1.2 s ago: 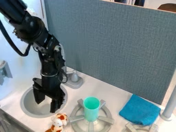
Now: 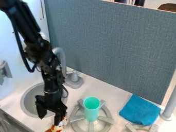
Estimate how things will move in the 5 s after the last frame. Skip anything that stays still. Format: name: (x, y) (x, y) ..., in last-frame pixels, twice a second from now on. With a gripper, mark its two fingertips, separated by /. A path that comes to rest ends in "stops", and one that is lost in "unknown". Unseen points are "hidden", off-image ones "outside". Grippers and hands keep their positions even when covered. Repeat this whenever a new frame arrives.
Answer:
orange and white plush toy: (57, 125) (57, 125) (57, 126) (56, 121) (68, 121) (98, 127) hidden hidden hidden hidden hidden
black robot gripper: (41, 119)/(56, 125) (45, 122)/(57, 127) (49, 125)/(57, 129) (49, 122)/(57, 127) (61, 121)/(68, 128) (92, 127)/(99, 131) (98, 131)/(105, 131) (95, 131)/(103, 131) (90, 131)/(102, 131) (96, 113)/(109, 122) (103, 101)/(116, 115)

